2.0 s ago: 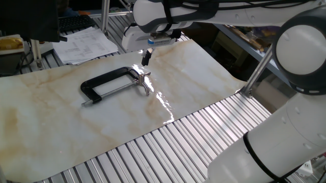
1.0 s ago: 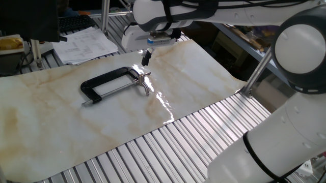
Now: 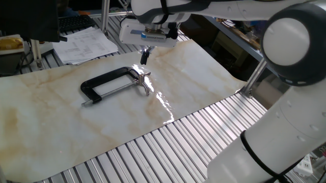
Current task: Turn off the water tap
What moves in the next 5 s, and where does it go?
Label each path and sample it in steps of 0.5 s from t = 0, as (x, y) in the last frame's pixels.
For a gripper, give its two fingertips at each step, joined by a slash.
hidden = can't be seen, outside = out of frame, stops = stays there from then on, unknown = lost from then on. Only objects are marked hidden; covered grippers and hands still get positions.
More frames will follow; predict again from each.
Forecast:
gripper: (143, 63)/(143, 63) (143, 61)/(143, 61) (144, 58)/(144, 58) (145, 57)/(145, 57) (145, 57)/(145, 57) (146, 58)/(146, 58) (145, 58)/(145, 58) (145, 58)/(145, 58) (148, 58)/(148, 58) (146, 62)/(146, 62) (145, 63)/(145, 63)

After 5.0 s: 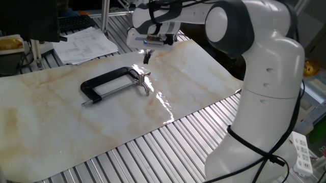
gripper: (145, 63)/(145, 63) (145, 66)/(145, 66) (144, 67)/(144, 67) (144, 67)/(144, 67) (144, 67)/(144, 67) (144, 67)/(144, 67) (143, 69)/(143, 69) (144, 71)/(144, 71) (146, 74)/(146, 74) stops

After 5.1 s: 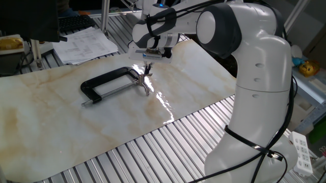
gripper: (146, 75)/(146, 75) (146, 75)/(146, 75) (146, 75)/(146, 75) (146, 75)/(146, 75) (147, 75)/(147, 75) (149, 78)/(149, 78) (150, 80)/(150, 80) (150, 82)/(150, 82) (150, 82)/(150, 82) (149, 83)/(149, 83) (153, 81)/(153, 81)

